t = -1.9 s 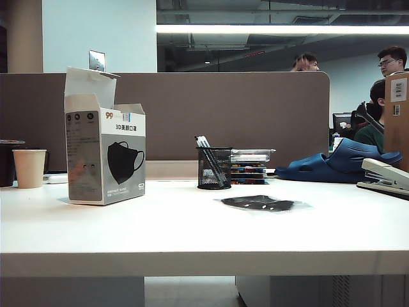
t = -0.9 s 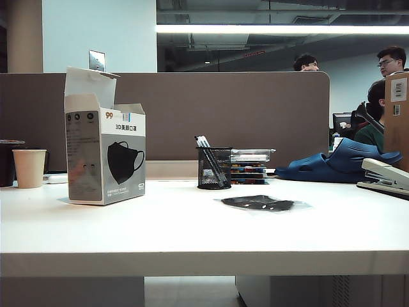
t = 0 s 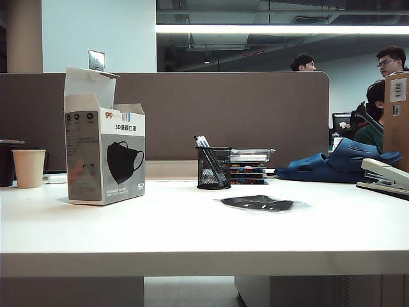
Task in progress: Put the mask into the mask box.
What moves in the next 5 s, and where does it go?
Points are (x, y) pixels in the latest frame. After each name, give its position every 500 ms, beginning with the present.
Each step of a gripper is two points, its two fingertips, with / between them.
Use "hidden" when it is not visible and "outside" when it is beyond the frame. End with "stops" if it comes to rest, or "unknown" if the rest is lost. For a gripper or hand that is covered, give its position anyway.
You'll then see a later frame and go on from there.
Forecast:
black mask in clear wrapper: (259, 203) (259, 203) (259, 203) (259, 203) (259, 203) (259, 203) (257, 199) (238, 180) (202, 121) (180, 103) (159, 83)
robot's left gripper: outside outside outside outside outside outside outside (5, 16)/(23, 15) (50, 58)/(67, 58) (55, 76)/(72, 78) (74, 85)/(76, 86)
robot's right gripper: outside outside (357, 19)/(384, 36) (266, 97)/(306, 115) (249, 169)/(287, 174) (241, 204)/(277, 203) (256, 207)/(263, 207) (242, 195)/(244, 195) (201, 122)/(203, 123) (177, 102)/(178, 103) (165, 94)/(166, 95)

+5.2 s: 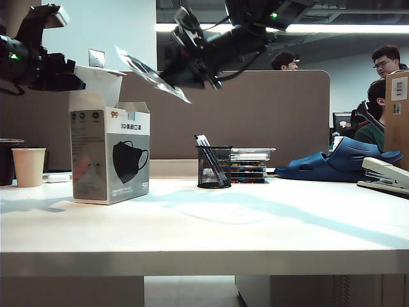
black mask in clear wrapper: (153, 76) (124, 66) (131, 72) (128, 73) (124, 74) (118, 82) hidden hidden hidden hidden hidden
gray and white mask box: (109, 144) (129, 143) (125, 136) (122, 135) (119, 133) (117, 134) (111, 137) (117, 144) stops
robot's left gripper: (83, 85)/(85, 85) (101, 77)/(103, 76) (101, 71)/(102, 70) (101, 71)/(102, 71) (96, 71)/(97, 70) (96, 71)/(97, 70) (87, 75)/(89, 74) (81, 94)/(94, 88) (80, 87)/(102, 73) (69, 23)/(91, 8) outside
robot's right gripper: (153, 78)/(155, 79) (129, 68)/(130, 69) (133, 81)/(134, 81) (121, 103)/(123, 104) (118, 83)/(137, 87) (114, 80)/(137, 87) (139, 63)/(140, 63) (169, 23)/(170, 23) (196, 7)/(197, 7) outside outside

